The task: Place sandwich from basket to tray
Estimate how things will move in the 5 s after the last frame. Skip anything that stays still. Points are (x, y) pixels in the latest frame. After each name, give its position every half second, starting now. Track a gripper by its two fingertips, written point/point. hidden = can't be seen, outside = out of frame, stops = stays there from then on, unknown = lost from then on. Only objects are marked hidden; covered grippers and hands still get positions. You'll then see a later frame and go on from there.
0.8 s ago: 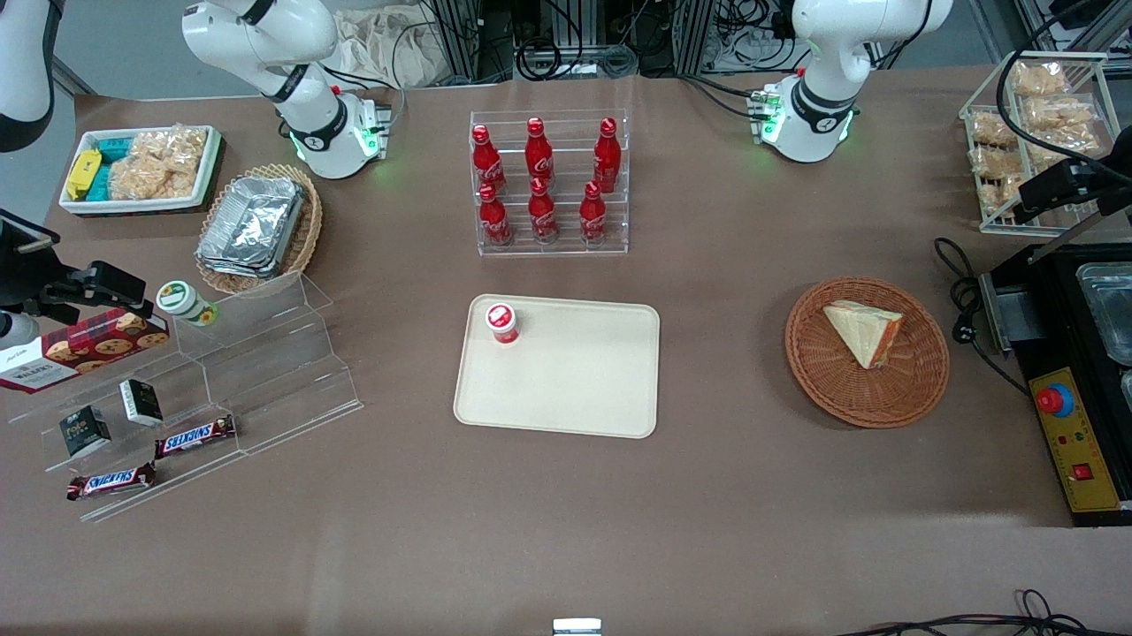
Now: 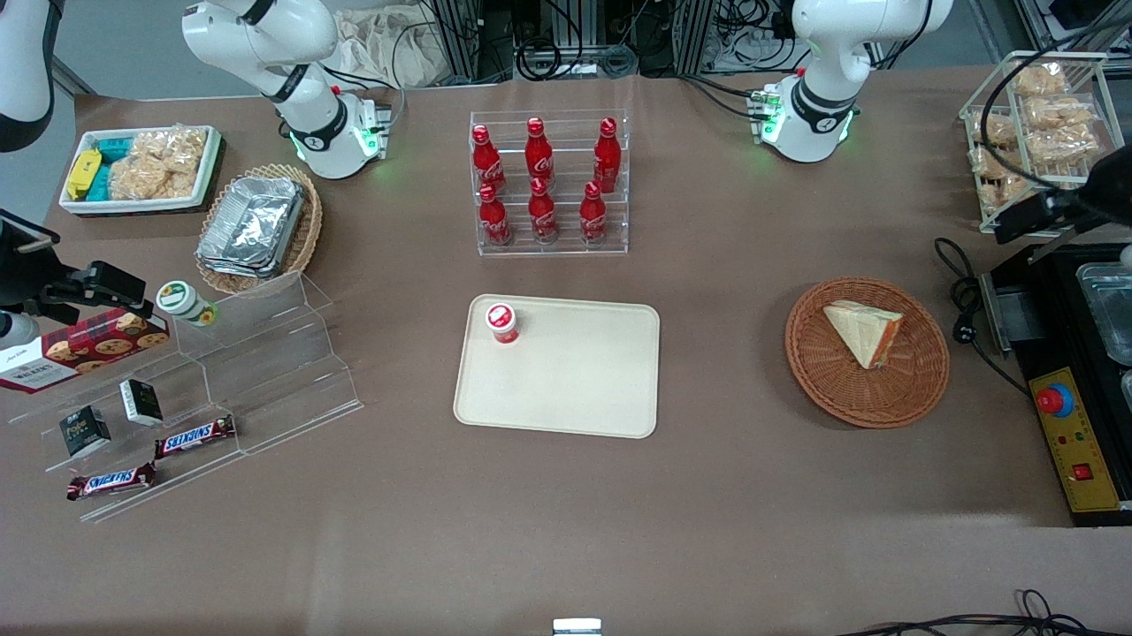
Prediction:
triangular sandwich: (865, 330) (865, 330) (865, 330) (870, 335) (876, 340) (900, 335) (917, 274) (811, 250) hidden hidden hidden
right gripper: outside (946, 304)/(960, 288) (890, 343)/(908, 325) (889, 349)/(906, 331) (889, 354)/(907, 335) (913, 346)/(932, 327) (929, 280)/(943, 256) (812, 260)/(813, 231) (690, 308)/(687, 279) (626, 364)/(626, 341) (626, 374)/(626, 350)

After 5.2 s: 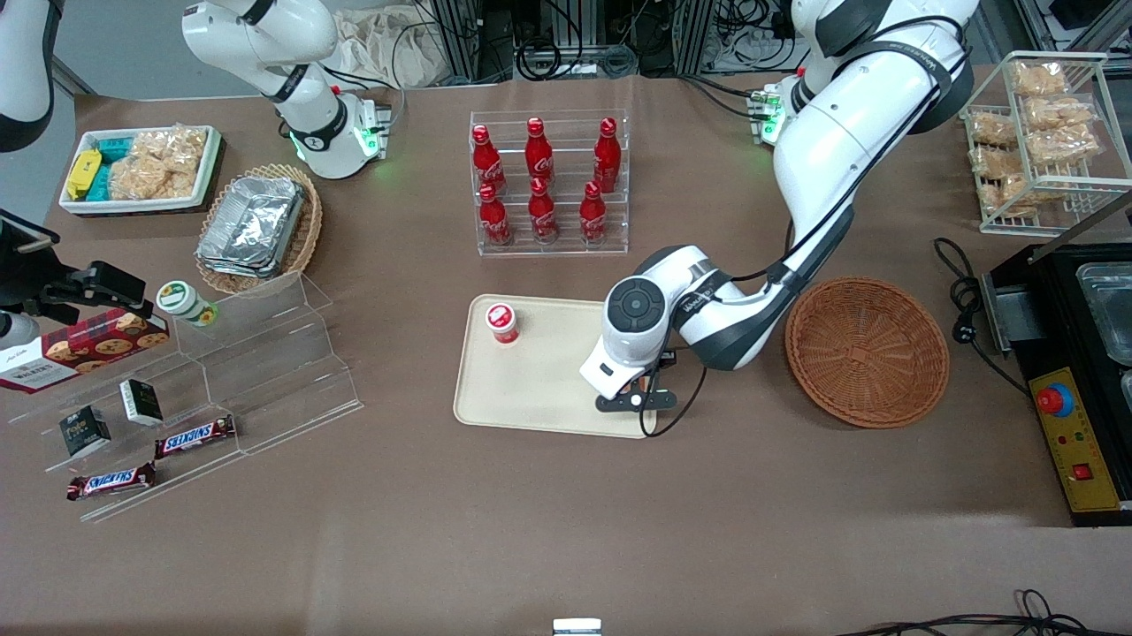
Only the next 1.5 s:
right gripper: (628, 375)/(628, 350) (633, 378)/(633, 345) (745, 344)/(747, 312) (833, 318)/(837, 286)

